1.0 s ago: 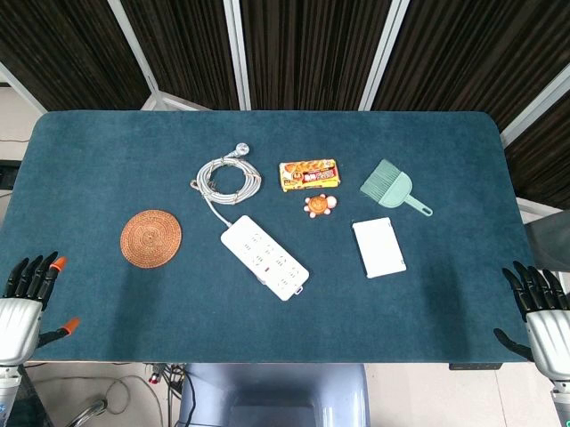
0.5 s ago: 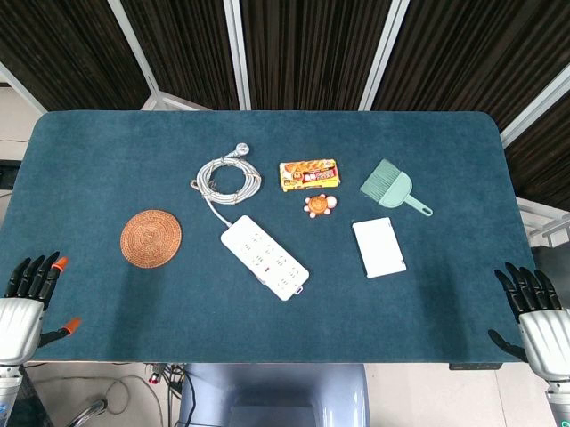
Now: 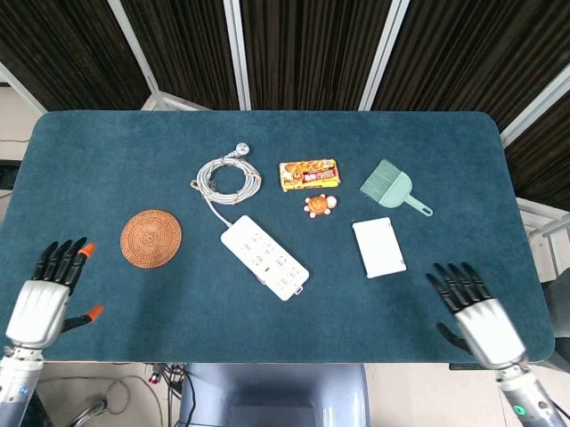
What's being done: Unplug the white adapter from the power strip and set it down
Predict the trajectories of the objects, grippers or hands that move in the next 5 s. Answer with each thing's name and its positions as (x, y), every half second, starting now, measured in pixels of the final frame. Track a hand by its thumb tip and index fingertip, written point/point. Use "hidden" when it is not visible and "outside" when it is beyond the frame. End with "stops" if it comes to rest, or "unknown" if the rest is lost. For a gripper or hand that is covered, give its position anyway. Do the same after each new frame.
left robot hand: (102, 308)/(94, 245) (168, 291)/(178, 228) (219, 289)/(245, 229) (245, 292)/(277, 236) (260, 294)/(293, 245) (259, 287)/(290, 243) (261, 287)/(291, 246) (260, 286)/(289, 247) (261, 287)/(285, 254) (264, 284)/(283, 257) (265, 283)/(283, 258)
right robot hand: (438, 325)/(427, 275) (368, 332)/(338, 298) (323, 332)/(294, 303) (310, 325)/(283, 296) (305, 322)/(279, 294) (306, 322)/(281, 295) (306, 322)/(281, 295) (308, 322)/(282, 295) (312, 322)/(286, 294) stops

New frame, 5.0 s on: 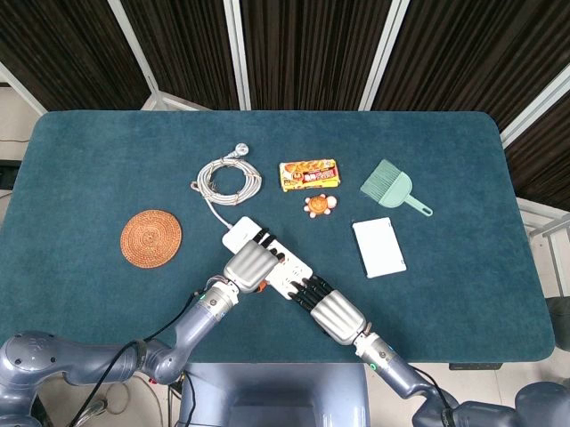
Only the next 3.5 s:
white adapter: hidden hidden hidden hidden hidden (281, 253) (245, 249) (219, 275)
left robot hand: (265, 283)/(283, 258) (266, 282)/(284, 258) (267, 282)/(286, 257) (269, 281)/(288, 256) (272, 281)/(291, 256) (275, 264)/(295, 237) (234, 258)/(253, 219) (187, 266)/(202, 216)
right robot hand: (314, 321)/(289, 294) (315, 322)/(290, 294) (316, 322)/(291, 294) (316, 322)/(291, 294) (315, 323)/(290, 294) (313, 324)/(290, 297) (340, 297)/(315, 260) (391, 279)/(373, 238)

